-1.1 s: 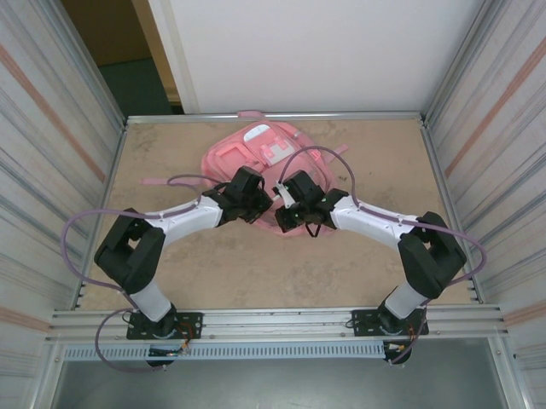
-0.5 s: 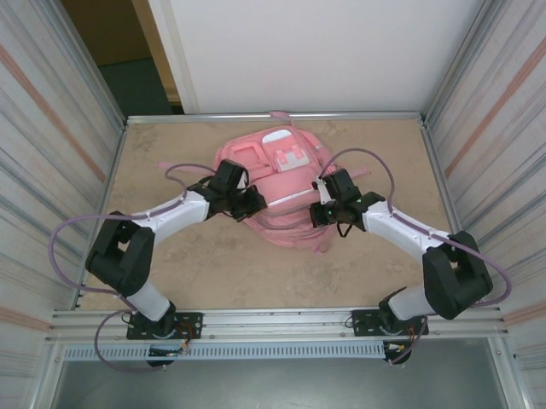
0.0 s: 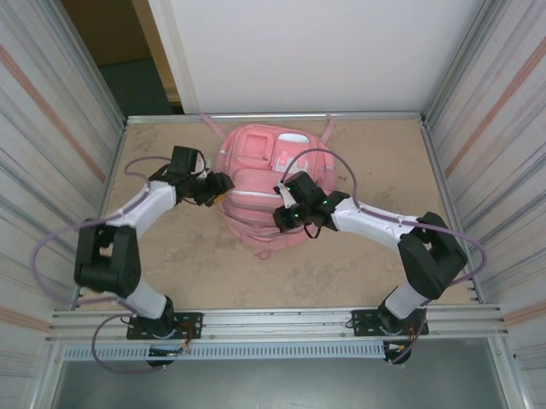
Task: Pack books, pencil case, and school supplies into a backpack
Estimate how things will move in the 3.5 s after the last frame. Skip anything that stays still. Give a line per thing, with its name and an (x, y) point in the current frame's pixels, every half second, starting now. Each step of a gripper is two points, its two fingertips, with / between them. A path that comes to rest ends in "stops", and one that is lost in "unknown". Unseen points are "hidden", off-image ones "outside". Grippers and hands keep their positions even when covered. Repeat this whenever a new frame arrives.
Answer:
robot's left gripper: (226, 194)/(235, 187) (238, 217)/(248, 208) (245, 204)/(245, 203) (249, 202)/(254, 200) (224, 174)/(252, 184) (174, 211)/(204, 218) (177, 192)/(206, 199) (177, 187)/(203, 194)
robot's right gripper: (275, 216)/(275, 216) (256, 225)/(256, 225) (291, 221)/(291, 221) (316, 205)/(326, 205) (362, 181)/(395, 187) (377, 215)/(407, 222) (374, 196)/(401, 203) (368, 183)/(396, 187)

